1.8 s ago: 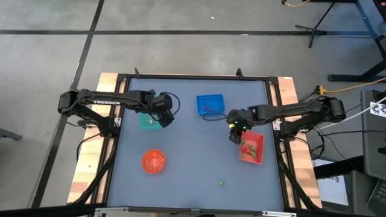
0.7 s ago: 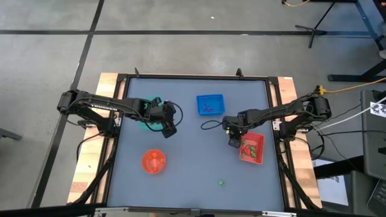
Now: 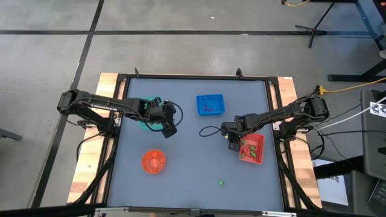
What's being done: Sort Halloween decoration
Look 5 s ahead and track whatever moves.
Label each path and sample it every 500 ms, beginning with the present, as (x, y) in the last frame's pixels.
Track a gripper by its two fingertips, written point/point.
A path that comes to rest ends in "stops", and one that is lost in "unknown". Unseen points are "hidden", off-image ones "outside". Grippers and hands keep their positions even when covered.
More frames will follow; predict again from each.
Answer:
small pink decoration: hidden hidden hidden (206, 140) (195, 136) (185, 134) (163, 150) (159, 157) (157, 160) stops
robot's left gripper: (172, 115)/(175, 120) (172, 115)/(175, 120) (172, 115)/(175, 120) (173, 119)/(175, 124) (167, 121)/(169, 127) (159, 121)/(160, 127) (149, 122)/(151, 128) (148, 123)/(150, 128) (148, 122)/(150, 127) (154, 122)/(155, 128) (161, 112)/(161, 119)
robot's right gripper: (233, 140)/(234, 134) (231, 138)/(232, 135) (227, 141)/(228, 137) (205, 142)/(206, 139) (193, 138)/(194, 134) (184, 136)/(184, 133) (163, 152)/(163, 148) (156, 160)/(156, 157) (157, 162)/(156, 155) (159, 167)/(158, 158) (181, 169)/(179, 162)

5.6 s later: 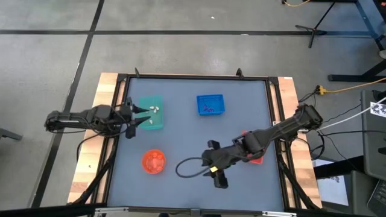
robot's right gripper: (204, 175)/(202, 166) (221, 179)/(221, 170) (224, 184)/(224, 175) (224, 187)/(225, 178) (224, 192)/(225, 184) (222, 190)/(223, 182) (222, 187)/(223, 179) (220, 185)/(222, 177) (221, 185)/(223, 178) (220, 186)/(222, 179) (220, 185)/(221, 181)

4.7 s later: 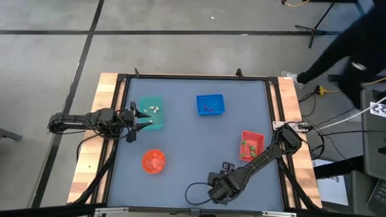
robot's right gripper: (220, 186)/(222, 179) (221, 185)/(222, 183) (221, 186)/(221, 184) (228, 176)/(229, 174) (234, 166)/(234, 164) (250, 150)/(251, 148) (256, 148)/(256, 144) (256, 150)/(256, 142) (253, 152)/(253, 144) (250, 154)/(251, 146) (250, 154)/(251, 147)

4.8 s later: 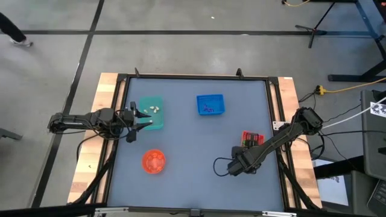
robot's right gripper: (250, 154)/(251, 146) (251, 151)/(251, 151) (241, 136)/(241, 135) (238, 123)/(238, 122) (240, 125)/(240, 125) (244, 126)/(244, 126) (244, 125)/(244, 125) (244, 125)/(244, 125) (243, 119)/(243, 119) (242, 115)/(242, 115) (242, 115)/(242, 115)

